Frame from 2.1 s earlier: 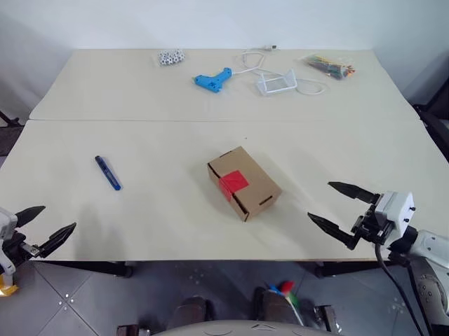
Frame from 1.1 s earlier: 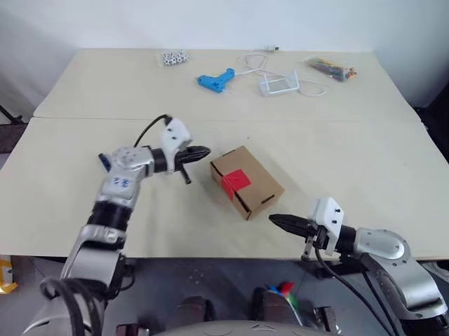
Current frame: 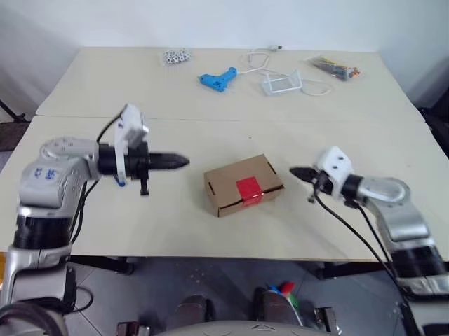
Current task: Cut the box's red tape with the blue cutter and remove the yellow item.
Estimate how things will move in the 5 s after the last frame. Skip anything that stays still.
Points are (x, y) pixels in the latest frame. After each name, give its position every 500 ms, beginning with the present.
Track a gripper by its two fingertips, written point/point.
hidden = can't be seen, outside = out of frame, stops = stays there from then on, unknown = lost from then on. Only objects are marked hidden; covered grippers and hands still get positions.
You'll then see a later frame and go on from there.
cardboard box with red tape: (243, 185) (246, 184) (257, 180) stops
blue cutter: (112, 169) (112, 169) (112, 169) (112, 169) (112, 169) (112, 169) (112, 169) hidden hidden (109, 172) (129, 184)
left gripper: (189, 160)/(189, 162) (215, 175)/(215, 177) (240, 208)/(239, 210) (222, 205)/(224, 210) (131, 186)/(143, 204) outside (76, 194)/(91, 194) (102, 184)/(127, 177) (110, 184)/(123, 179) (113, 183)/(117, 181) (123, 191)/(127, 193)
right gripper: (289, 169)/(289, 171) (268, 196)/(268, 198) (276, 165)/(276, 167) (287, 163)/(285, 170) (315, 154)/(303, 184) (303, 145)/(294, 184) (298, 146)/(290, 187) (305, 153)/(295, 192) (311, 154)/(299, 192) (312, 154)/(299, 192) (313, 165)/(303, 203)

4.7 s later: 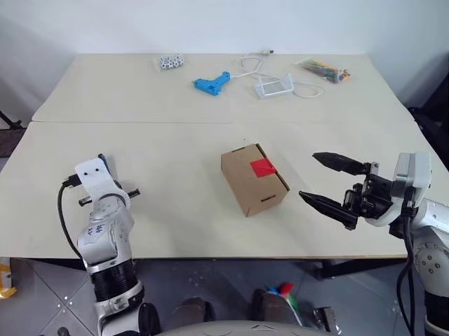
blue cutter: (109, 172) (142, 193) (201, 218) (242, 235) (250, 237) (251, 237) (247, 239) (248, 241) stops
left gripper: (112, 184)/(116, 182) (131, 196)/(134, 200) (187, 214)/(187, 220) (228, 230)/(227, 235) (236, 233)/(235, 239) (236, 234)/(236, 241) (232, 236)/(233, 245) (233, 237)/(233, 245) stops
right gripper: (312, 155)/(299, 192) (314, 172)/(305, 211) (294, 213)/(289, 246) (276, 234)/(276, 247) (271, 235)/(272, 237) (278, 242)/(279, 245) (292, 247)/(293, 250) (283, 240)/(283, 243) (270, 236)/(270, 239) (260, 235)/(260, 238) (260, 236)/(260, 239)

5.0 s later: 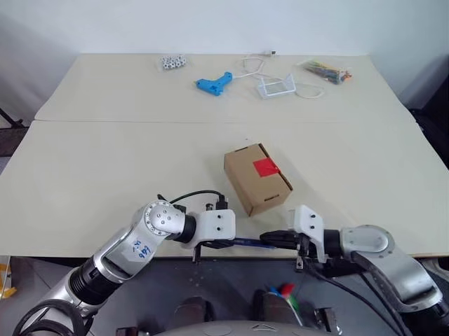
blue cutter: (250, 242) (250, 242) (250, 242) (251, 242) (250, 242) (254, 222) (265, 208) (266, 208) (267, 208) (258, 219) (328, 204)
left gripper: (235, 239)/(235, 244) (235, 239)/(235, 244) (235, 239)/(235, 244) (236, 239)/(235, 244) (234, 238)/(233, 244) (235, 216)/(234, 223) (245, 200)/(244, 209) (248, 200)/(247, 209) (248, 200)/(247, 209) (234, 204)/(233, 223) (167, 204)/(168, 207)
right gripper: (260, 236)/(260, 239) (258, 244)/(258, 249) (265, 239)/(265, 243) (255, 239)/(254, 243) (253, 238)/(253, 242) (271, 223)/(262, 232) (275, 207)/(256, 219) (265, 205)/(260, 211) (264, 204)/(262, 209) (269, 216)/(267, 221) (344, 204)/(343, 209)

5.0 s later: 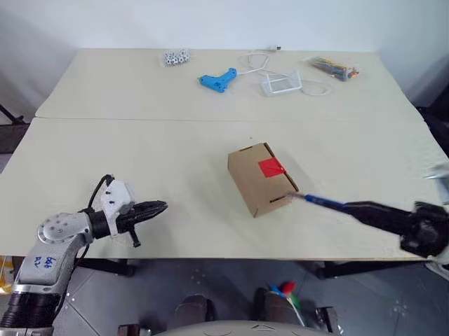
blue cutter: (328, 204) (325, 165) (305, 148) (292, 153) (292, 161) (295, 167) (298, 173) (308, 192) (330, 179) (349, 167) (355, 180)
left gripper: (167, 204)/(168, 207) (227, 176)/(227, 178) (249, 165)/(249, 167) (248, 166)/(248, 169) (249, 168)/(249, 170) (251, 169)/(251, 171) (252, 170)/(252, 172) (252, 171)/(252, 173) (250, 173)/(250, 175) (225, 180)/(225, 182) (192, 189)/(192, 191)
right gripper: (344, 204)/(343, 209) (334, 163)/(333, 169) (311, 145)/(309, 150) (296, 150)/(295, 155) (295, 160)/(294, 165) (300, 170)/(297, 174) (304, 179)/(301, 184) (318, 198)/(314, 203) (345, 188)/(341, 193) (361, 175)/(357, 179) (370, 176)/(358, 183)

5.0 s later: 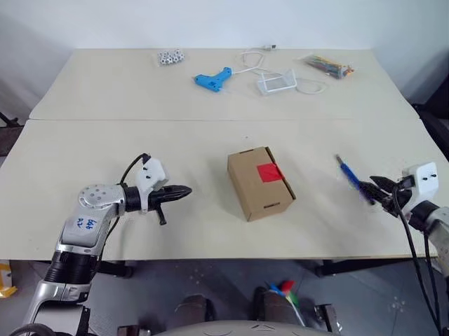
cardboard box with red tape: (262, 183) (262, 183) (248, 185) (238, 197) (238, 197) (238, 197) (238, 197) (241, 197) stops
blue cutter: (355, 180) (344, 181) (344, 181) (344, 181) hidden (344, 181) (344, 181) (343, 182) stops
left gripper: (192, 189)/(192, 191) (206, 195)/(206, 197) (224, 195)/(224, 197) (213, 207)/(213, 209) (227, 189)/(227, 191) (233, 181)/(233, 183) (232, 180)/(232, 182) (231, 182)/(231, 184) (229, 185)/(229, 187) stops
right gripper: (370, 176)/(358, 183) (320, 165)/(310, 178) (272, 192)/(272, 195) (261, 209)/(261, 212) (270, 182)/(258, 192) (274, 175)/(256, 189) (275, 176)/(256, 192) (279, 182)/(264, 198) (283, 194)/(276, 204) (274, 198)/(272, 199) (260, 197)/(259, 198)

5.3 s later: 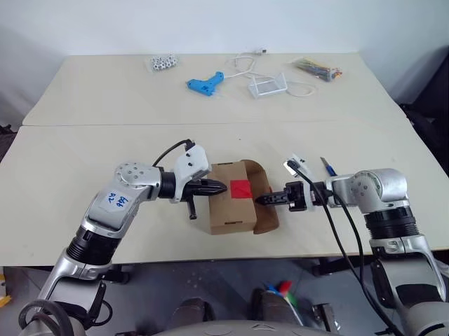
cardboard box with red tape: (244, 197) (256, 194) (281, 187) (293, 177) (289, 177) (291, 178) (292, 180) stops
left gripper: (227, 187)/(227, 189) (241, 185)/(241, 187) (263, 181)/(263, 183) (261, 181)/(261, 183) (256, 184)/(256, 186) (253, 181)/(253, 183) (249, 180)/(249, 182) (253, 196)/(253, 198) (250, 194)/(250, 196) (247, 186)/(247, 188) (283, 169)/(283, 171)
right gripper: (256, 200)/(255, 201) (271, 197)/(270, 198) (298, 184)/(296, 187) (306, 169)/(305, 171) (300, 168)/(298, 171) (304, 167)/(302, 170) (303, 168)/(301, 171) (297, 172)/(295, 175) stops

